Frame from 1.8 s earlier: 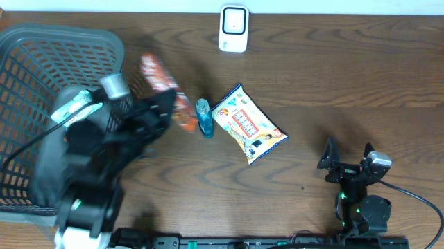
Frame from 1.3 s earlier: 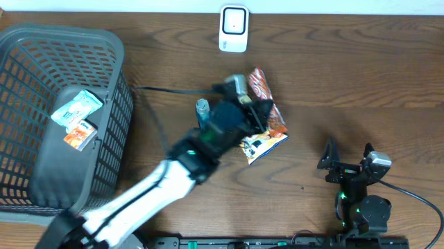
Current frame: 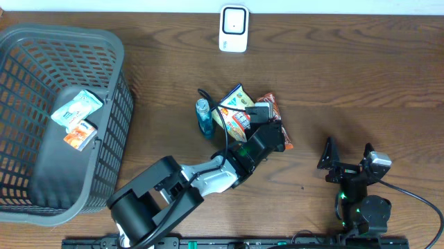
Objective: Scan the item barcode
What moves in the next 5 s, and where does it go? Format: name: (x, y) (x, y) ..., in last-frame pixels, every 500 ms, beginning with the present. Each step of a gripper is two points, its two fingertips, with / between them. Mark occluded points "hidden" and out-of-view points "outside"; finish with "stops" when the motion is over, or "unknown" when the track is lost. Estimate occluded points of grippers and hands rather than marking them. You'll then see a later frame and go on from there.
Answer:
red snack bar: (277, 121) (287, 130) (290, 129) (292, 126) stops
small orange box: (80, 135) (80, 135) (80, 135) (80, 135) (80, 135) (80, 135) hidden hidden hidden hidden (113, 73)
robot's left gripper: (279, 122)/(280, 122) (280, 130)/(289, 130) (273, 127)/(292, 131) (218, 76)/(245, 80) (50, 107)/(75, 78) (57, 142)/(64, 108) (82, 149)/(87, 126) (88, 145)/(91, 124) (86, 135)/(86, 133) (68, 128)/(68, 125) (138, 73)/(140, 72)

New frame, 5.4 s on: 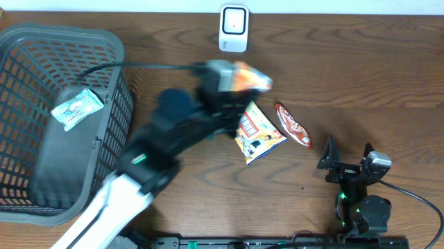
small orange box: (248, 77) (272, 92) (296, 106) (297, 111) (306, 98) (309, 95) stops
robot's left gripper: (259, 88)/(262, 89) (289, 116)/(291, 117) (301, 120)/(303, 121) (299, 119)/(302, 121) (289, 120)/(307, 126) (271, 107)/(293, 115) (137, 56)/(176, 49) (25, 125)/(51, 89) (56, 127)/(73, 98) (63, 133)/(78, 105) (57, 132)/(70, 104)

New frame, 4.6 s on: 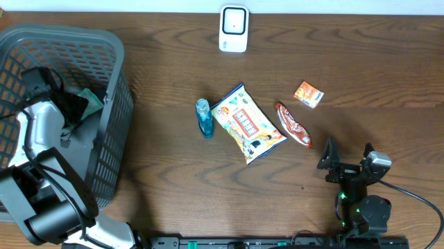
mint green wipes pack: (77, 109) (77, 109) (77, 107) (63, 95) (62, 84) (147, 89) (249, 104) (297, 125) (305, 143) (305, 139) (304, 133)
robot's left gripper: (63, 135)/(76, 107) (59, 130)/(74, 103) (74, 113)/(75, 111) (78, 120)/(79, 118) (45, 95)/(47, 93) (141, 97)/(143, 96) (264, 100)/(266, 100) (292, 125)/(295, 125) (298, 141)/(300, 141) (299, 137)/(301, 138) (284, 125)/(302, 129)

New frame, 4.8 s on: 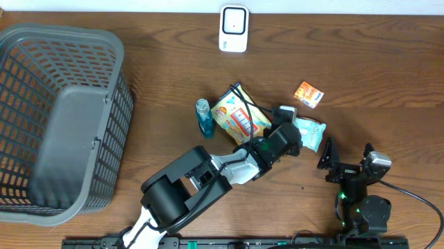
yellow snack bag: (245, 122) (235, 115) (229, 111) stops
robot's left gripper: (294, 129)/(297, 129) (278, 126)/(308, 135) (256, 99)/(289, 114) (175, 11)/(223, 24) outside (39, 39)/(114, 41) (57, 105)/(129, 127) (17, 196)/(95, 233) outside outside outside
robot's right gripper: (330, 138)/(365, 144) (330, 138)/(365, 144) (330, 138)/(365, 144) (330, 138)/(365, 144) (330, 138)/(365, 144) (330, 138)/(365, 144) (330, 138)/(365, 144) (296, 149)/(316, 147) (285, 161)/(298, 156) (284, 162)/(300, 156) (307, 135)/(337, 136)

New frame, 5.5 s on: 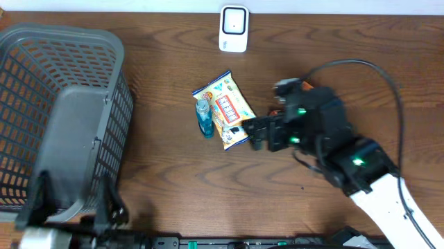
grey plastic basket: (62, 123) (63, 123) (64, 122) (62, 123) (62, 123) (58, 124) (56, 124) (56, 124) (43, 116) stops
robot's left gripper: (49, 168)/(108, 170) (89, 141)/(134, 142) (113, 140)/(155, 150) (112, 144)/(159, 158) (135, 137)/(173, 150) (95, 141)/(137, 136) (123, 135)/(163, 144) (136, 102)/(174, 114) (99, 86)/(138, 89) (105, 90)/(150, 107) (109, 130)/(158, 150)
robot's right gripper: (239, 124)/(272, 116) (207, 112)/(241, 101) (191, 94)/(226, 83) (193, 99)/(227, 89) (195, 103)/(229, 92) (200, 104)/(233, 93) (200, 104)/(234, 94) (203, 108)/(236, 97) (206, 109)/(240, 98) (207, 108)/(241, 97) (204, 111)/(236, 99)

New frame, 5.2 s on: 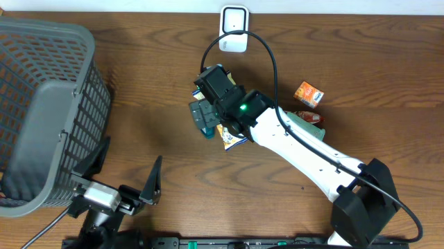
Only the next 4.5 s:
small blue bottle: (206, 118) hidden (189, 116) (188, 110) hidden hidden hidden hidden hidden hidden
robot's left gripper: (111, 136)/(159, 156) (118, 138)/(163, 157) (125, 144)/(168, 164) (125, 145)/(168, 164) (119, 144)/(163, 160) (125, 138)/(164, 150) (125, 138)/(164, 150) (125, 139)/(164, 150) (127, 142)/(165, 153) (127, 142)/(165, 153)
robot's right gripper: (197, 111)/(229, 99) (184, 115)/(215, 103) (183, 118)/(201, 110) (182, 122)/(213, 110) (178, 106)/(214, 101) (164, 90)/(199, 91) (166, 90)/(201, 93) (178, 92)/(193, 93) (183, 111)/(192, 108) (189, 123)/(197, 117)

